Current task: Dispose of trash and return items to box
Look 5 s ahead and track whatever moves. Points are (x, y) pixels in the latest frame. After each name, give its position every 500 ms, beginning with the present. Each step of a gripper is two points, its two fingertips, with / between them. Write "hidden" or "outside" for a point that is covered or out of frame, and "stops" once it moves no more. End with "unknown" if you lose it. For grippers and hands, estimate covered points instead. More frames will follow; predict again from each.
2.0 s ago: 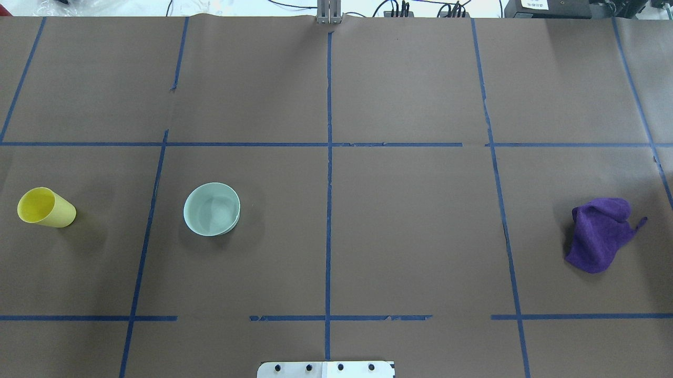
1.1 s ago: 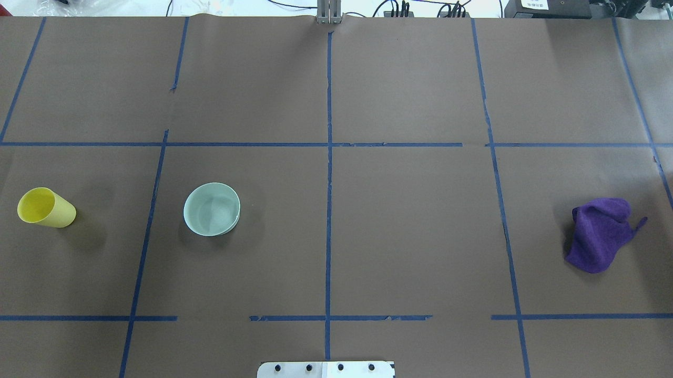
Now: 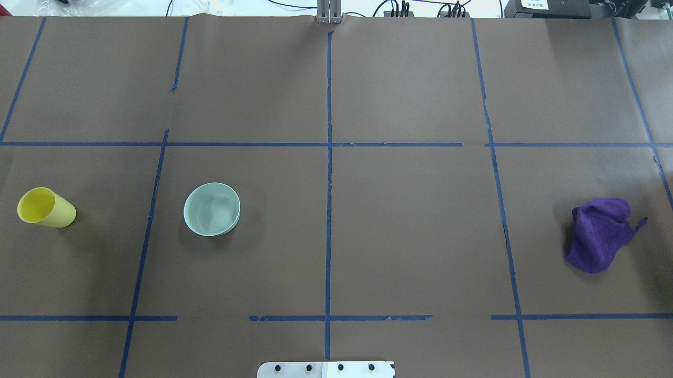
left gripper: outside outside (17, 189)/(3, 193) (26, 199)/(13, 204) (26, 204)/(19, 207) (25, 205)/(18, 209) outside outside outside outside outside

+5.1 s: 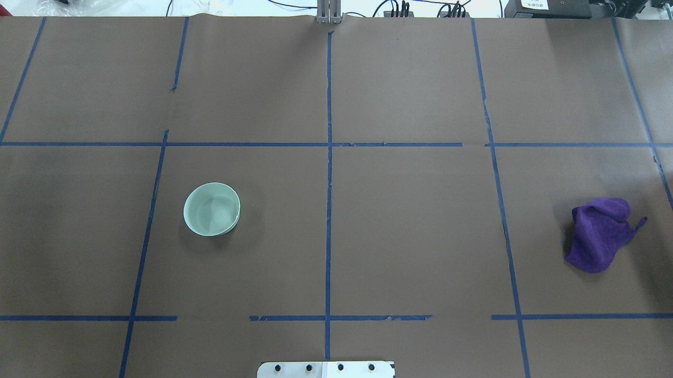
right gripper: outside outside outside outside (577, 197)/(588, 206) (573, 219)/(583, 229) (590, 217)/(595, 224) outside outside outside outside

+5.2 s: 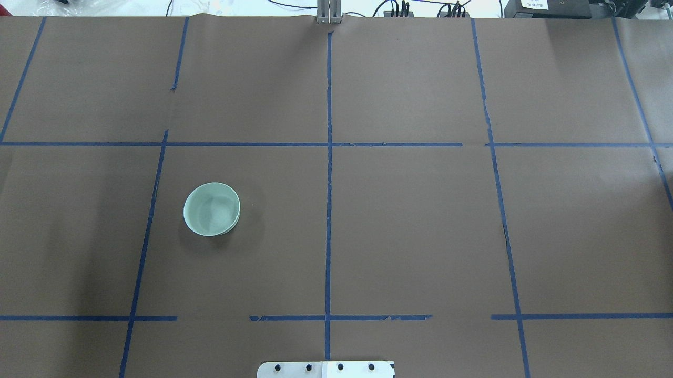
left gripper: outside outside (56, 143)/(41, 145) (137, 173)/(121, 176) (203, 199)/(187, 203) (198, 202)/(188, 205) (195, 204)/(188, 207) outside outside outside outside

